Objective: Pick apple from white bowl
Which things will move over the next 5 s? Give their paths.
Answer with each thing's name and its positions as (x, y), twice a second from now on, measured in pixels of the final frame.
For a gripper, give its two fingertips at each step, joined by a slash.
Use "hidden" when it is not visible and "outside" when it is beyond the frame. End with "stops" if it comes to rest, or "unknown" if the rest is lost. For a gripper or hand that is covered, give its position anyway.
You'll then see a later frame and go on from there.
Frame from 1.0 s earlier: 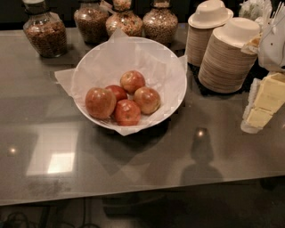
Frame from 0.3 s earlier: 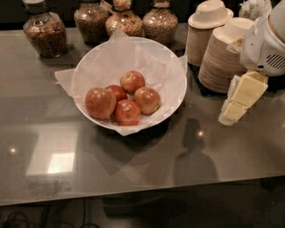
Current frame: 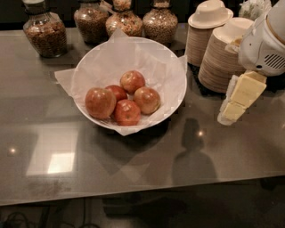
robot gripper: (223, 122)/(227, 49) (207, 116)/(215, 50) (182, 106)/(187, 52) (170, 101)/(170, 61) (162, 101)/(162, 67) (158, 104)/(157, 71) (153, 107)/(152, 76) (149, 110)/(148, 81) (145, 111)/(144, 84) (143, 113)/(142, 86) (142, 115)/(142, 89)

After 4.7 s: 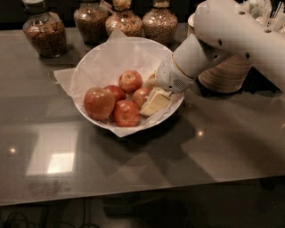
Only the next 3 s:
red-yellow apple: (146, 101) (145, 103) (147, 102) (150, 99) (154, 96) (155, 75) (156, 55)
small red-yellow apple: (130, 81) (130, 83) (133, 86) (137, 90) (141, 94) (142, 95) (144, 96)
large red apple: (99, 103) (97, 104) (98, 105) (101, 105) (104, 106) (105, 106) (107, 107)
bright red apple: (126, 114) (123, 115) (125, 115) (128, 115) (131, 114) (133, 114) (134, 114)
robot gripper: (142, 114)/(142, 87) (141, 116)/(141, 90) (144, 115)/(143, 89) (147, 112)/(146, 85) (151, 110)/(150, 82) (152, 92)/(149, 61) (153, 73)/(148, 39)

